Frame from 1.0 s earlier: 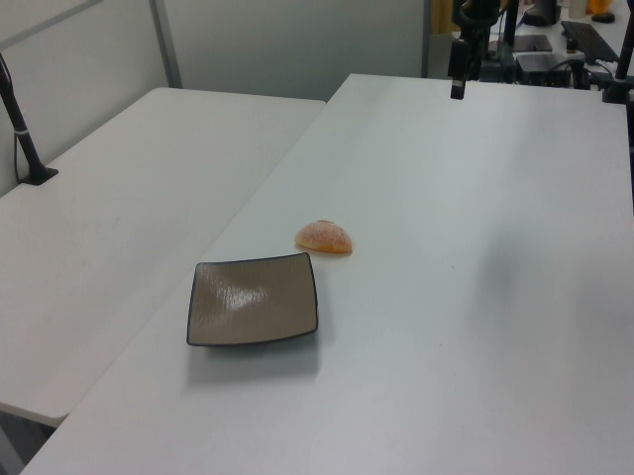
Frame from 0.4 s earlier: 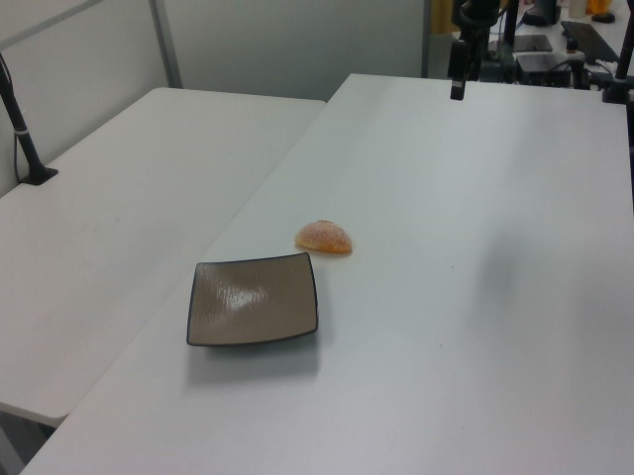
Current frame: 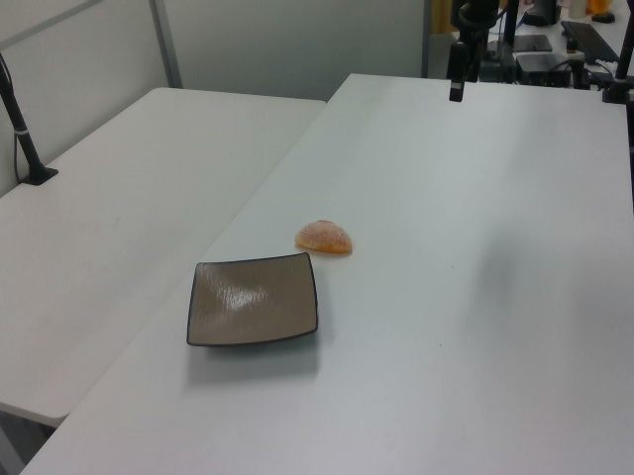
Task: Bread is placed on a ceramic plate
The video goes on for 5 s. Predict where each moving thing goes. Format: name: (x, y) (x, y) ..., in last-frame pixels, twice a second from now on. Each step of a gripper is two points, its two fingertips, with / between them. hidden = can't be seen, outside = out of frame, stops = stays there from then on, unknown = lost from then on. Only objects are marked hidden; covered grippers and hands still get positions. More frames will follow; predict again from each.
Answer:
bread roll: (324, 237) (324, 237) (324, 237) (324, 237) (320, 239) (320, 239) (319, 238) (311, 212) (297, 224) (275, 267) (266, 306)
gripper: (469, 83)/(454, 101) (416, 112)/(401, 130) (370, 162)/(350, 181) (354, 192)/(333, 212) (342, 210)/(319, 232) (337, 223)/(317, 243) (329, 231)/(323, 237) (322, 210)/(317, 214) (306, 214)/(301, 217) (285, 262)/(280, 267) (290, 259)/(267, 282)

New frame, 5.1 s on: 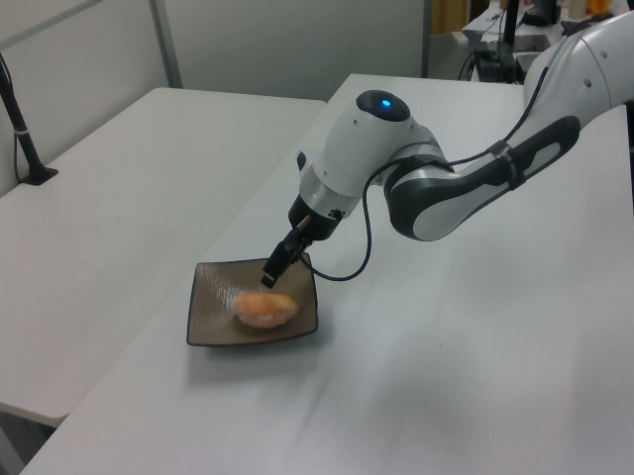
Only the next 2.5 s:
gripper: (290, 258)/(266, 282) (294, 230)/(268, 253) (358, 199)/(339, 229) (427, 144)/(414, 172) (458, 107)/(440, 128) (469, 99)/(450, 118)

